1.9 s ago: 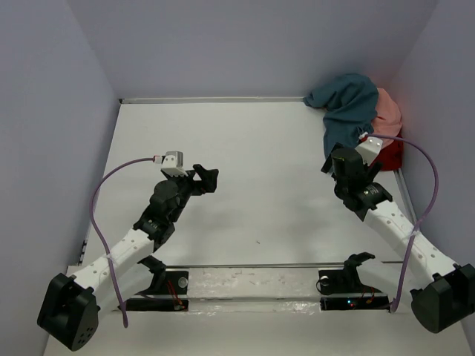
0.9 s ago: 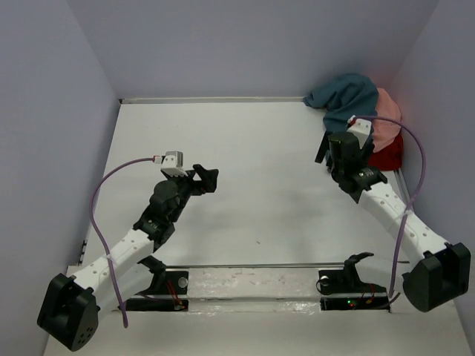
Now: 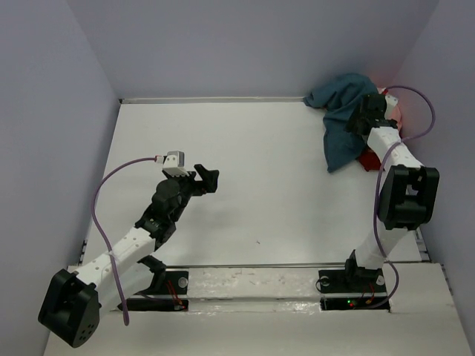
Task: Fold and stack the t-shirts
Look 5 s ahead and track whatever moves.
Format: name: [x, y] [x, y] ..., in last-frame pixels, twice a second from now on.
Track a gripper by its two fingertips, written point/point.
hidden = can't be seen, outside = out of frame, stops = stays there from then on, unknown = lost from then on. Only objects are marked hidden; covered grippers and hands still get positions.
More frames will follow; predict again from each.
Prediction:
teal t-shirt: [346, 113] [346, 113] [346, 113] [346, 113] [346, 113] [308, 151] [272, 180] [266, 204] [263, 218] stops
robot's left gripper: [196, 171]/[217, 170] [196, 172]/[217, 170] [196, 172]/[217, 170] [196, 172]/[217, 170] [196, 172]/[217, 170] [195, 171]/[216, 169] [192, 168]/[213, 166] [197, 168]/[218, 168] [219, 175]/[237, 178] [233, 179]/[249, 183] [234, 182]/[250, 184]
robot's right gripper: [355, 130]/[376, 140] [356, 121]/[377, 130] [360, 125]/[369, 129] [360, 126]/[368, 130] [352, 132]/[352, 132] [277, 139]/[277, 139] [309, 109]/[309, 109] [294, 123]/[294, 123] [302, 129]/[302, 129] [303, 133]/[303, 133] [304, 129]/[304, 129]

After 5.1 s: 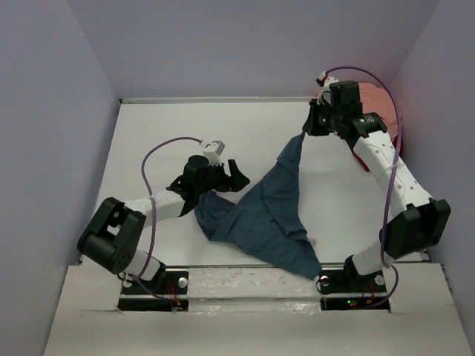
teal t-shirt: [263, 219] [261, 220] [260, 220] [260, 220] [260, 221] [259, 221] [262, 208] [266, 205] [265, 205] [272, 202] [268, 203]
robot's left gripper: [233, 179]/[249, 180] [231, 174]/[248, 172] [229, 170]/[248, 166] [227, 193]/[244, 190] [226, 207]/[241, 206] [234, 213]/[234, 213] [234, 197]/[234, 197] [235, 189]/[235, 189] [231, 191]/[231, 191] stops
robot's right gripper: [303, 127]/[303, 127] [293, 132]/[316, 134] [273, 162]/[294, 166] [272, 178]/[293, 181] [268, 188]/[287, 192] [267, 200]/[267, 200] [280, 179]/[280, 179] [296, 182]/[312, 185] [306, 183]/[306, 183] [331, 180]/[331, 180] [320, 158]/[333, 162]

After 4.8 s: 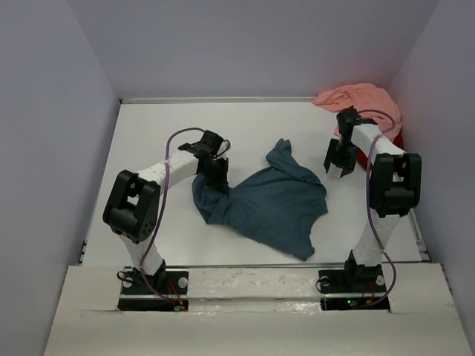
teal t-shirt: [268, 203] [268, 203] [268, 203] [268, 204] [267, 204] [268, 203] [269, 199] [268, 200] [270, 198] [276, 195] [281, 192]
robot's left gripper: [228, 192]/[228, 192] [228, 192]/[228, 192] [227, 193]/[227, 193] [227, 193]/[227, 193] [228, 193]/[228, 193] [227, 193]/[227, 193] [226, 193]/[226, 193] [225, 195]/[225, 195] [210, 173]/[216, 172] [210, 179]/[222, 177] [211, 200]/[223, 198]
robot's right gripper: [329, 172]/[342, 176] [288, 162]/[299, 163] [271, 165]/[283, 163] [257, 158]/[268, 153] [268, 155]/[268, 155] [276, 147]/[276, 147] [306, 133]/[306, 133] [308, 137]/[308, 137] [323, 135]/[323, 135] [332, 129]/[332, 129] [336, 128]/[336, 128]

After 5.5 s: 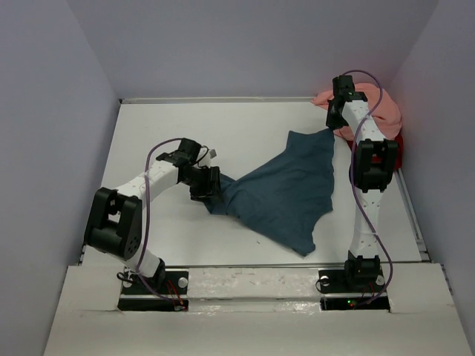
teal t-shirt: [281, 192] [281, 191] [282, 187] [269, 163] [247, 169] [233, 183] [239, 209] [245, 232] [246, 222] [253, 213] [254, 211]
robot's left gripper: [212, 202]/[224, 201] [220, 203]/[220, 203] [219, 183]/[219, 183] [216, 154]/[216, 154] [199, 158]/[199, 158] [156, 162]/[156, 162] [182, 168]/[182, 167] [207, 164]/[207, 164] [202, 186]/[206, 184] [197, 204]/[207, 200] [192, 226]/[205, 219]
robot's right gripper: [336, 128]/[336, 128] [335, 128]/[335, 128] [332, 127]/[332, 127] [328, 91]/[328, 91] [320, 94]/[320, 94] [353, 133]/[353, 133] [338, 123]/[338, 123] [323, 139]/[323, 139] [324, 124]/[324, 124] [328, 114]/[328, 114] [330, 117]/[330, 117]

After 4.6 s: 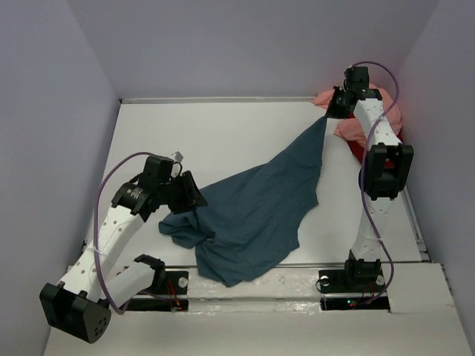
teal t-shirt: [254, 211] [254, 211] [255, 211] [255, 211] [248, 202] [247, 172] [254, 167] [255, 183] [249, 190] stops
robot's left gripper: [196, 207]/[207, 203] [192, 226]/[205, 219] [184, 219]/[196, 208] [184, 215]/[193, 208] [183, 192]/[183, 192] [191, 137]/[191, 137] [193, 151]/[193, 151] [204, 240]/[204, 240] [201, 173]/[220, 163] [192, 181]/[211, 173] [189, 179]/[206, 172]
robot's right gripper: [328, 115]/[328, 115] [331, 117]/[331, 117] [335, 116]/[335, 116] [334, 116]/[334, 116] [338, 115]/[338, 115] [346, 95]/[346, 95] [346, 97]/[346, 97] [346, 94]/[346, 94] [342, 102]/[342, 102] stops

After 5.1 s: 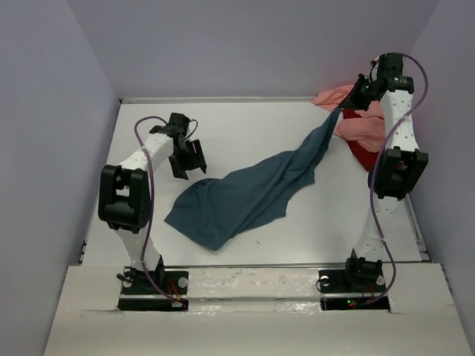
teal t-shirt: [248, 191] [248, 191] [248, 191] [247, 187] [241, 173] [234, 156] [227, 139] [231, 136] [226, 217] [232, 235] [237, 251]
robot's left gripper: [190, 178]/[206, 172] [194, 179]/[208, 174] [198, 184]/[208, 181] [202, 173]/[202, 173] [205, 104]/[205, 104] [178, 88]/[178, 88] [141, 66]/[141, 66] [156, 73]/[156, 73] [81, 145]/[81, 145] [157, 163]/[157, 163] [161, 152]/[161, 152]
robot's right gripper: [340, 105]/[340, 105] [340, 105]/[340, 105] [340, 105]/[340, 105] [339, 106]/[339, 106] [323, 121]/[323, 121] [332, 109]/[332, 109] [343, 95]/[343, 95] [323, 111]/[323, 111] [351, 166]/[351, 166] [322, 156]/[322, 156] [328, 161]/[328, 161]

